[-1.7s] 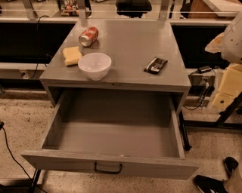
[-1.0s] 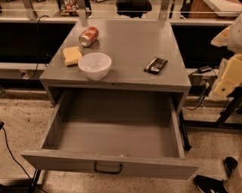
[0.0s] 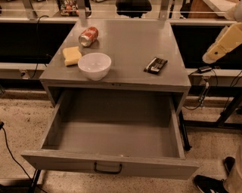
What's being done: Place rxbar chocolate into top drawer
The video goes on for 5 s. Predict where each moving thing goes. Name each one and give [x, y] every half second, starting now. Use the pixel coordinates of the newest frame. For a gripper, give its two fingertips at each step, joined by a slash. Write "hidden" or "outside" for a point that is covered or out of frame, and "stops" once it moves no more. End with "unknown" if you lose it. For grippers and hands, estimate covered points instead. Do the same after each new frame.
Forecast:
robot gripper: [206, 60]/[222, 16] [192, 56]/[211, 19] [176, 56]/[196, 25] [169, 60]/[188, 35] [160, 68]/[179, 44] [154, 74]/[171, 49] [153, 76]/[170, 50] [151, 76]/[167, 51] [148, 74]/[162, 53] [145, 73]/[157, 55] [144, 73]/[153, 60]

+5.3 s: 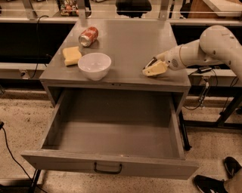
black chocolate rxbar: [154, 66] [155, 67] [158, 65] [161, 61] [163, 53] [155, 55] [127, 73] [133, 88] [132, 89] [143, 104] [150, 117]
robot gripper: [144, 73]/[152, 60] [144, 72]/[152, 60] [147, 69]/[154, 58] [149, 65]/[158, 52] [150, 59]/[159, 43] [142, 61]/[151, 43] [116, 79]/[123, 61] [121, 94]/[128, 76] [120, 96]/[128, 77] [131, 111]/[137, 92] [140, 126]/[143, 105]

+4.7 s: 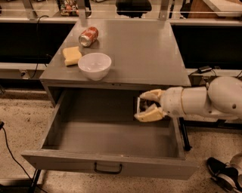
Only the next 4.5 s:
black chocolate rxbar: [147, 108] [151, 121] [147, 126] [138, 127] [132, 128] [129, 128] [127, 129] [125, 130] stops
robot gripper: [135, 116]/[140, 96] [142, 130]/[144, 110] [138, 135]/[140, 115] [130, 136]/[132, 117] [123, 137]/[126, 119] [120, 137]/[123, 119] [120, 141]/[126, 113] [121, 147]/[129, 107] [123, 146]/[130, 106] [125, 144]/[130, 107]

